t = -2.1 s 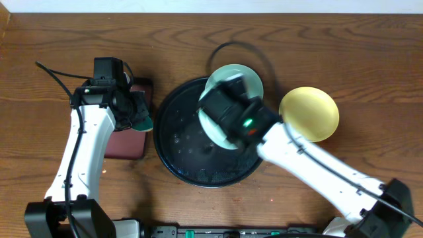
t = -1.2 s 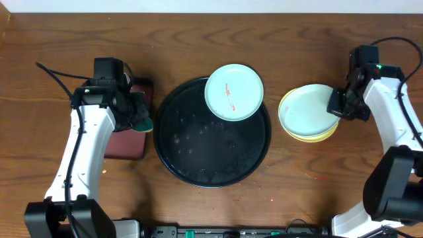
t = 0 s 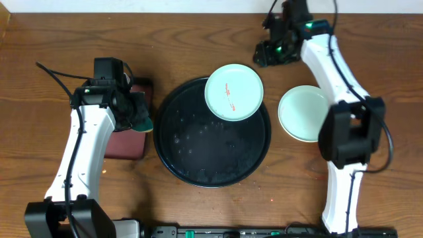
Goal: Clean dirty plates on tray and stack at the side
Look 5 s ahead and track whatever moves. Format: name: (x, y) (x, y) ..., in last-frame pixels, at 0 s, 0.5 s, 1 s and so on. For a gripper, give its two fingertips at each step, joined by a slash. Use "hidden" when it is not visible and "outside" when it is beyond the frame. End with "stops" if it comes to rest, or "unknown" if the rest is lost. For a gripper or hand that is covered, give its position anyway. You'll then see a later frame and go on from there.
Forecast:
light green plate: (234, 92) (233, 86) (217, 102) (214, 118) (211, 135) stops
green and yellow sponge: (141, 116) (141, 116) (141, 116) (151, 115) (161, 114) (184, 124) (202, 133) (208, 133) (206, 133) (203, 134) (196, 132)
robot's left gripper: (138, 115)/(140, 114) (138, 115)/(140, 114) (138, 116)/(140, 115) (139, 116)/(141, 116) (160, 115)/(162, 114) (177, 120)/(179, 120) (200, 137)/(202, 137) (214, 131)/(215, 131) (190, 139)/(192, 138) (213, 128)/(215, 128) (183, 133)/(185, 133)
robot's right gripper: (254, 62)/(268, 60) (258, 80)/(258, 80) (243, 93)/(243, 93) (235, 124)/(240, 123) (236, 130)/(242, 129) (237, 130)/(237, 130) stops

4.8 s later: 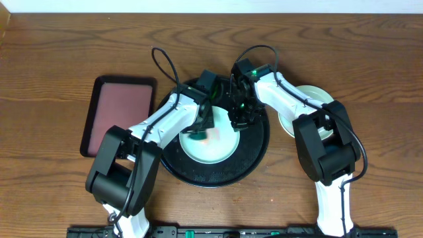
light green plate: (210, 135) (208, 136) (208, 136) (208, 134) (217, 113) (221, 96) (223, 94) (223, 102) (268, 95) (310, 104) (306, 107)
green and yellow sponge: (200, 126) (193, 133) (198, 123) (151, 112) (138, 111) (124, 114) (117, 115) (118, 116) (118, 117) stops
robot's left gripper: (192, 127)/(194, 127) (202, 138)/(204, 138) (192, 122)/(194, 122) (144, 110)/(146, 110) (133, 108)/(135, 108) (114, 114)/(116, 113) (109, 115)/(111, 114) (110, 116)/(112, 114) (110, 117)/(112, 116) stops
robot's right gripper: (236, 130)/(236, 130) (235, 129)/(235, 129) (234, 129)/(234, 129) (236, 125)/(236, 125) (243, 96)/(243, 96) (243, 88)/(243, 88) (244, 84)/(244, 84) (250, 92)/(250, 92) (303, 91)/(303, 91) (341, 110)/(341, 110) (329, 111)/(339, 115)

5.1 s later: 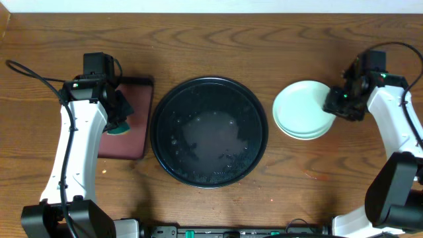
light green plate: (303, 112) (297, 106) (292, 102) stops
light green plate: (305, 108) (299, 100) (294, 95) (292, 101) stops
robot's left gripper: (112, 118)/(114, 117) (119, 113)/(121, 113) (117, 119)/(119, 118) (110, 120)/(112, 119) (117, 119)/(130, 116) (104, 104)/(128, 100) (99, 99)/(124, 95) stops
robot's right gripper: (322, 106)/(335, 111) (284, 93)/(304, 94) (294, 98)/(317, 100) (286, 100)/(310, 102) (283, 102)/(307, 104) (290, 80)/(324, 81) (316, 85)/(359, 81) (326, 94)/(371, 92) (321, 104)/(362, 103) (309, 134)/(345, 132) (306, 136)/(342, 134)

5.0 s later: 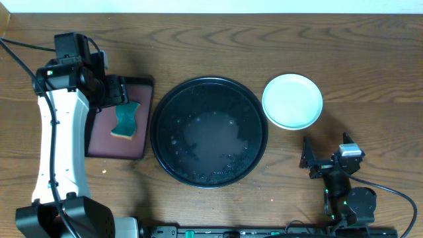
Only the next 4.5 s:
robot's left gripper: (99, 99)/(124, 95) (99, 99)/(124, 95) (99, 99)/(124, 95) (88, 92)/(117, 88) (101, 103)/(131, 103) (112, 126)/(139, 126) (116, 135)/(143, 135) stops

